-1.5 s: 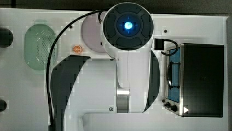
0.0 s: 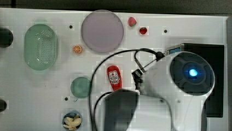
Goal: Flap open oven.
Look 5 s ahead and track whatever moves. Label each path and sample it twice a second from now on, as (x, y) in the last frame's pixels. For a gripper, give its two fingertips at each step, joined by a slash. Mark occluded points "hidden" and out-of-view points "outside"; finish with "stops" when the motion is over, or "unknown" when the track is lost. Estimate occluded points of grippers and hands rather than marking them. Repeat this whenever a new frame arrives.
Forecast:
blue oven door with black handle: (174, 75) (174, 75) (174, 75) (174, 75) (174, 75) (172, 75) (165, 74) (156, 74) (154, 74) stops
gripper: (145, 93)/(140, 86) (169, 89)/(164, 85) (181, 87)/(175, 85) (182, 79)/(176, 78) (179, 80)/(173, 79) (176, 79)/(171, 78) (162, 75)/(157, 75) (144, 74)/(139, 75) (140, 74)/(136, 75) (135, 69)/(130, 67) (130, 53)/(125, 49)

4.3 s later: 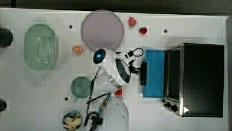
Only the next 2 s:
gripper: (139, 73)/(134, 72) (130, 57)/(125, 53) (136, 66)/(131, 61) (138, 80)/(133, 74) (137, 80)/(131, 74)

